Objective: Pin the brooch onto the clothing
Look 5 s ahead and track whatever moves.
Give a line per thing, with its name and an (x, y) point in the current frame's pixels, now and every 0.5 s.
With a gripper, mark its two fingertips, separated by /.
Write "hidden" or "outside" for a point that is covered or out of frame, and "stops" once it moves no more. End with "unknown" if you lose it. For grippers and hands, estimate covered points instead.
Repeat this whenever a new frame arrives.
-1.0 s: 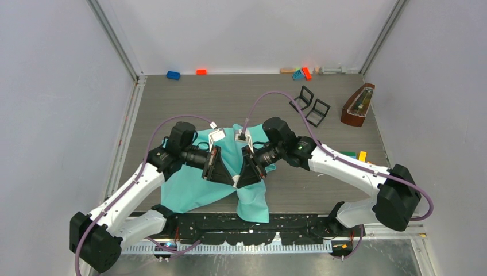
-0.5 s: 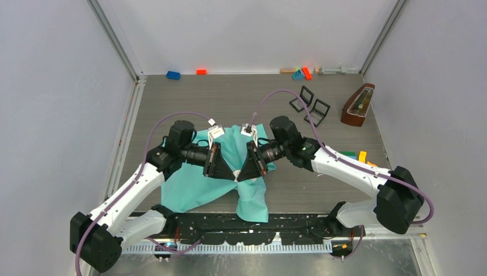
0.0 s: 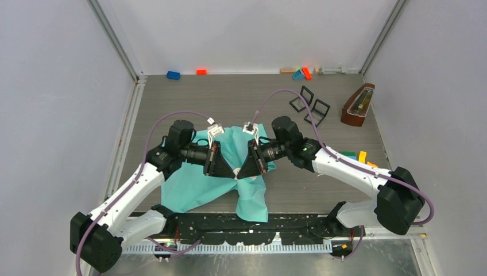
teal T-shirt: (219, 172) (219, 172) (219, 172) (218, 172) (219, 172) (219, 173) (219, 173) (220, 172) (220, 172) (220, 172) (219, 144)
round amber brooch: (237, 172) (237, 171) (237, 169) (237, 169) (238, 178) (244, 189) (246, 191) (246, 190) (246, 188) (246, 188) (230, 163)
round portrait brooch: hidden hidden hidden hidden (248, 179) (254, 190) (256, 192) (256, 191) (256, 190) (256, 190) (238, 160)
robot's left gripper: (235, 175)/(235, 176) (236, 174)/(236, 174) (235, 173)/(236, 173) (235, 172)/(235, 172) (230, 172)/(233, 175) (211, 155)/(225, 157) (180, 159)/(198, 149) (173, 149)/(190, 138) (176, 144)/(189, 135) (183, 138)/(183, 138) (153, 101)/(154, 101)
robot's right gripper: (238, 175)/(239, 174) (239, 173)/(239, 172) (239, 171)/(239, 170) (240, 168)/(240, 167) (242, 163)/(246, 157) (254, 150)/(264, 146) (268, 156)/(280, 155) (267, 151)/(279, 152) (264, 138)/(275, 139) (264, 136)/(264, 136) (283, 98)/(284, 98)

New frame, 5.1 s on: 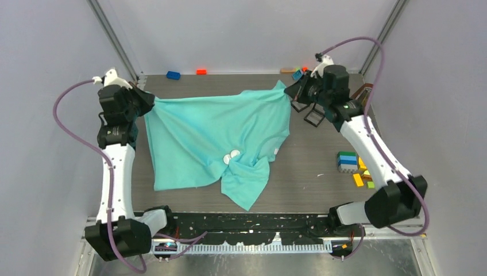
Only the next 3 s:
teal T-shirt: (219, 139) (245, 120) (255, 140) (240, 148) (232, 156) stops
round amber brooch: (227, 159) (262, 148) (282, 188) (268, 185) (259, 172) stops
round portrait brooch: (234, 154) (263, 145) (283, 184) (268, 175) (258, 164) stops
robot's left gripper: (151, 95)/(152, 95) (137, 73)/(138, 73) (130, 79)/(130, 79) (165, 89)/(166, 89) (167, 110)/(182, 99) (152, 104)/(171, 94) (136, 115)/(161, 108)
robot's right gripper: (286, 91)/(286, 91) (332, 66)/(333, 66) (382, 75)/(382, 74) (285, 62)/(285, 62) (261, 91)/(277, 91) (287, 85)/(305, 89) (330, 99)/(355, 106)

